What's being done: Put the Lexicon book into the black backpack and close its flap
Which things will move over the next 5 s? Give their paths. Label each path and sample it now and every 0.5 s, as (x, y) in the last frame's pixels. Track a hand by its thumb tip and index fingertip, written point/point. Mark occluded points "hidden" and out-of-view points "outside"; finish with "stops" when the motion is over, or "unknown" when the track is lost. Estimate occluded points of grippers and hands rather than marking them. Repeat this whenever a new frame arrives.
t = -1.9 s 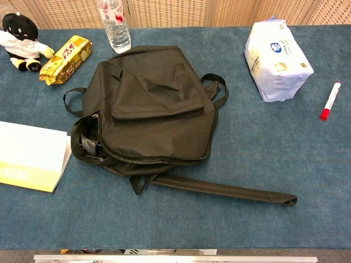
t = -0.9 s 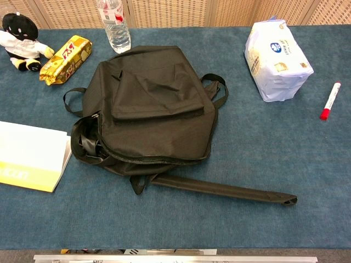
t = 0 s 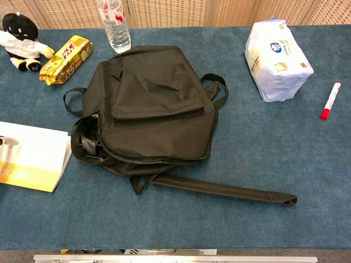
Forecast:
white and yellow Lexicon book: (30, 156) (30, 157) (31, 158) (33, 151) (39, 130) (40, 113) (23, 99) (16, 93) (23, 97) (24, 100) (22, 100)
left robot hand: (0, 186)/(18, 142) (8, 186)/(27, 140) (11, 187)/(30, 142) (19, 179)/(33, 135) (23, 151)/(32, 128) (27, 129)/(29, 118) outside outside outside outside outside
right robot hand: outside outside outside outside outside outside outside (306, 126)/(278, 68) (263, 140)/(230, 82) (209, 158)/(171, 103) (183, 164)/(146, 113)

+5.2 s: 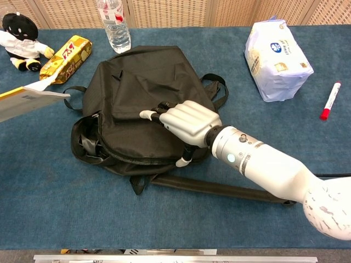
white and yellow Lexicon book: (21, 100) (19, 98) (18, 98) (16, 98) (14, 96) (11, 93) (10, 94) (8, 88) (8, 80) (21, 80) (47, 83)
black backpack: (148, 113) (148, 112) (148, 112) (148, 111) (147, 106) (149, 105) (154, 110) (158, 110) (154, 101) (149, 95) (145, 94)
right robot hand: (177, 164)/(140, 115) (173, 139)/(144, 85) (175, 132)/(147, 81) (174, 130)/(148, 89) (178, 119)/(159, 93) (182, 110)/(165, 90) (188, 103)/(166, 83) (183, 80)/(168, 55) (167, 54)/(157, 26) (155, 42)/(147, 12) (148, 38)/(140, 10)

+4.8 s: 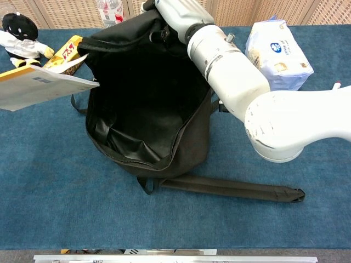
white and yellow Lexicon book: (36, 85) (64, 81) (85, 85) (88, 97) (105, 110) (116, 102) (120, 95) (129, 102) (118, 86) (113, 83) (119, 91)
black backpack: (148, 95) (142, 93) (138, 92) (134, 91) (134, 92) (133, 94) (133, 95) (133, 95) (132, 95) (130, 96) (127, 95)
left robot hand: outside (40, 87)/(34, 76) (58, 94)/(52, 84) (75, 113)/(70, 105) (100, 129)/(95, 120) (116, 119)/(112, 111) (120, 111)/(115, 103) (132, 120)/(126, 112) (113, 102)/(107, 95) (108, 101)/(101, 94) (116, 111)/(110, 105)
right robot hand: (151, 39)/(143, 11) (143, 35)/(135, 10) (136, 33)/(127, 8) (131, 33)/(123, 8) (127, 36)/(119, 10) (122, 42)/(112, 15) (121, 39)/(111, 14) (121, 39)/(111, 14) (126, 38)/(117, 11) (124, 38)/(115, 12) (123, 36)/(112, 10)

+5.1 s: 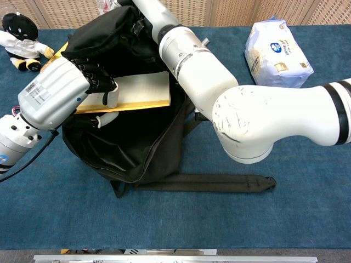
white and yellow Lexicon book: (121, 93) (125, 101) (126, 110) (129, 110) (130, 113) (129, 116) stops
black backpack: (127, 95) (126, 95) (128, 96) (131, 99) (134, 106) (137, 116) (141, 118) stops
left robot hand: (118, 113)/(112, 107) (108, 115)/(115, 91) (87, 119)/(102, 67) (58, 119)/(68, 57) (23, 112)/(23, 43) (8, 107)/(4, 39) (3, 104)/(0, 36) outside outside outside outside
right robot hand: (122, 36)/(112, 10) (125, 36)/(115, 9) (132, 36)/(121, 10) (143, 41)/(129, 14) (150, 55)/(132, 29) (141, 91)/(120, 58) (132, 121)/(109, 62) (136, 141)/(109, 84) (185, 104)/(161, 45) (243, 68)/(231, 15) outside

